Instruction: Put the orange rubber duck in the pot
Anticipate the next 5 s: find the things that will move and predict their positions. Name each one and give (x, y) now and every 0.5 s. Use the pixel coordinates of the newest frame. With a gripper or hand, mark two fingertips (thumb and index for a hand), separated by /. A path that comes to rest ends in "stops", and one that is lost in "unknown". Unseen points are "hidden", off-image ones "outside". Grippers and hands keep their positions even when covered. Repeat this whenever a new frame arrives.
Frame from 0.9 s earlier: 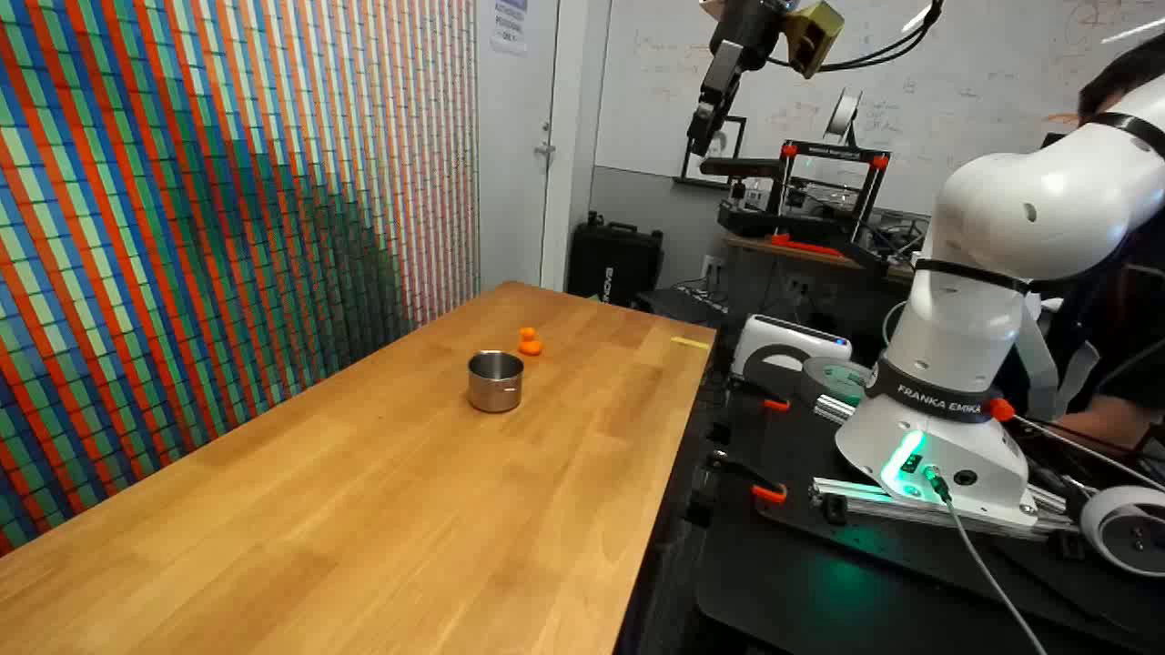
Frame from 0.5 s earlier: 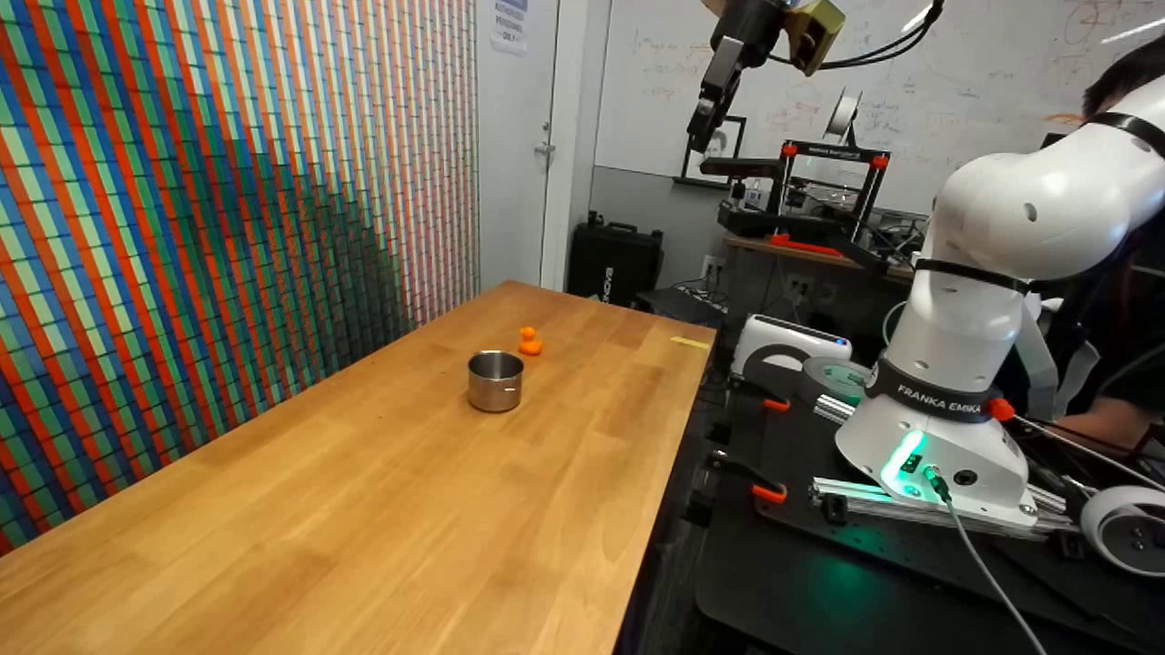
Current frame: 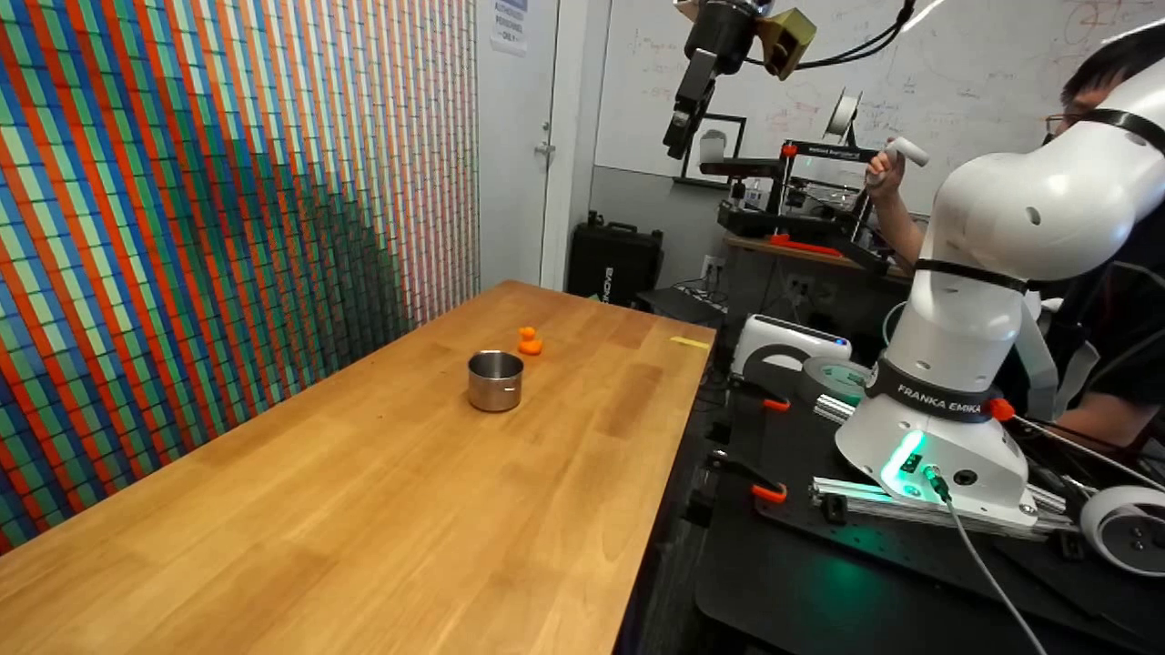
orange rubber duck: (530, 342) (530, 342) (530, 342) (530, 342) (530, 342) (530, 342) (522, 338) (503, 329) (483, 323) (502, 342) hidden
operator's hand: (894, 153)/(876, 158) (832, 178)/(814, 184) (800, 211)/(787, 216) (777, 236)/(760, 241) (763, 252)/(745, 258) (756, 261)/(739, 267) (762, 257)/(746, 264) (788, 237)/(774, 243) (798, 235)/(783, 240) (788, 247)/(771, 254) (781, 237)/(766, 240)
gripper: (673, 158)/(669, 149) (596, 185)/(584, 186) (579, 227)/(561, 234) (568, 270)/(548, 281) (557, 305)/(536, 319) (544, 331)/(526, 346) (531, 347)/(521, 355) (511, 337)/(502, 344) (483, 331)/(472, 335) (507, 355)/(497, 360) (509, 368)/(499, 374)

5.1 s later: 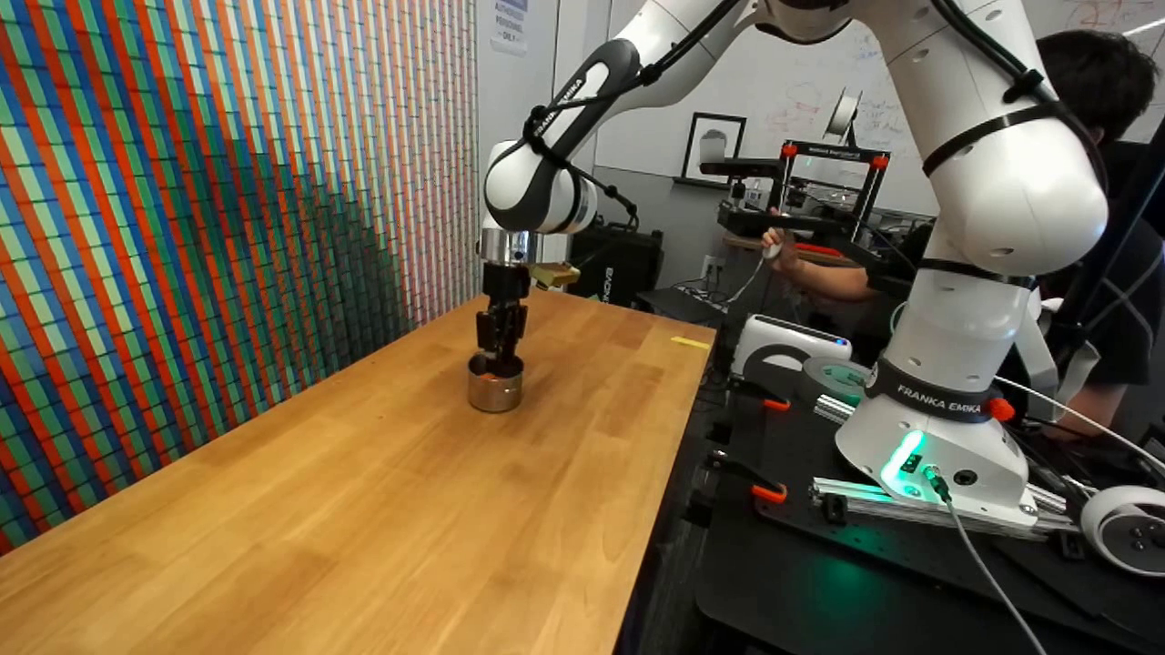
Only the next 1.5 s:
operator's hand: (779, 235)/(764, 237) (817, 170)/(802, 177) (862, 156)/(844, 166) (870, 169)/(850, 178)
gripper: (508, 366)/(494, 373) (491, 322)/(468, 331) (513, 259)/(493, 261) (556, 224)/(539, 218)

